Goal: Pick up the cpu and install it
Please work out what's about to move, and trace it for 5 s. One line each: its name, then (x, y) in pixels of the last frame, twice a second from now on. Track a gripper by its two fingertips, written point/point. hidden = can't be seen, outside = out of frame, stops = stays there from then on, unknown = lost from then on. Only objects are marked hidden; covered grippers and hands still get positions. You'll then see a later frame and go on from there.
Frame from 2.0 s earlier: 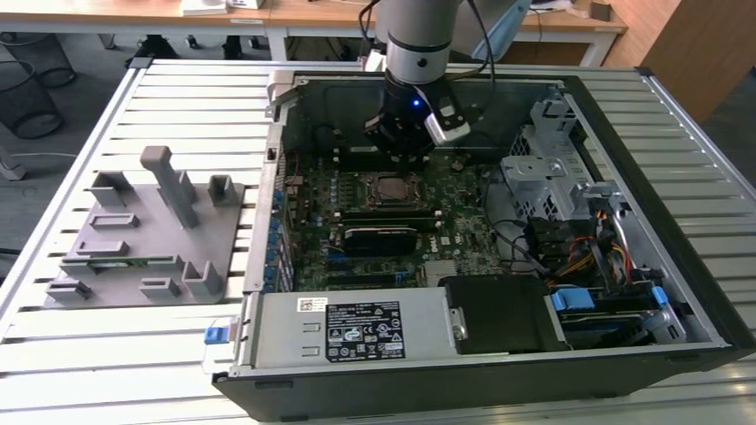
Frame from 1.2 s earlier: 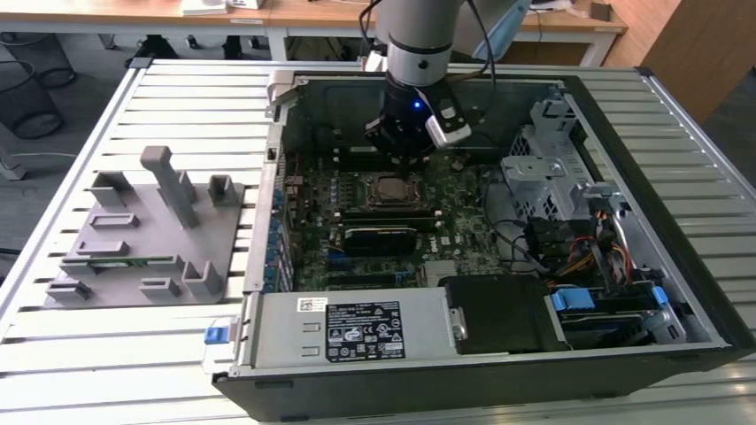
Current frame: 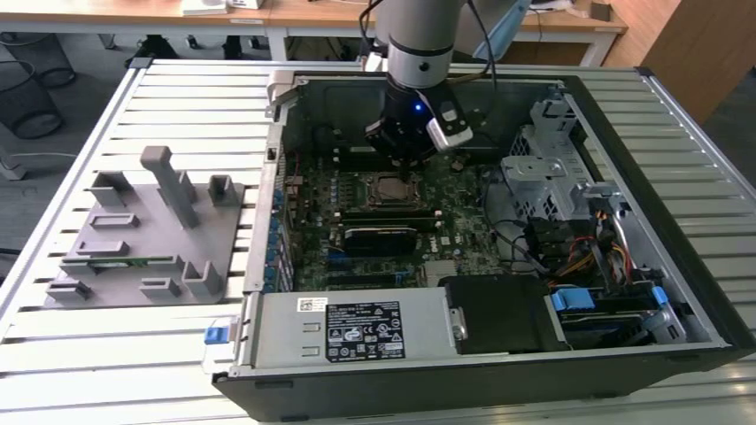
gripper: (404, 185)/(404, 185) (405, 179)/(404, 179) (405, 180)/(405, 180) (406, 185)/(406, 185) (407, 190)/(407, 190) (408, 192)/(407, 192) (409, 193)/(408, 193) (410, 201)/(410, 201) (410, 200)/(410, 200) (410, 203)/(410, 203) (408, 206)/(407, 206)

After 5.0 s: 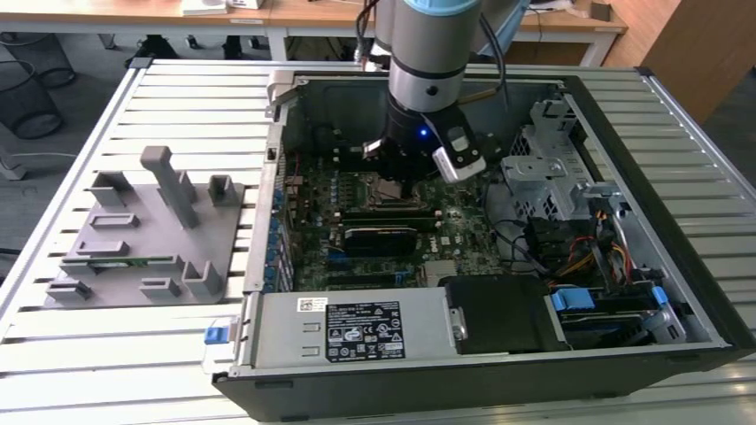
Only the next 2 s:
gripper: (408, 206)/(407, 206) (402, 209)/(402, 209) (396, 210)/(396, 210) (391, 213)/(391, 213) (390, 216)/(390, 216)

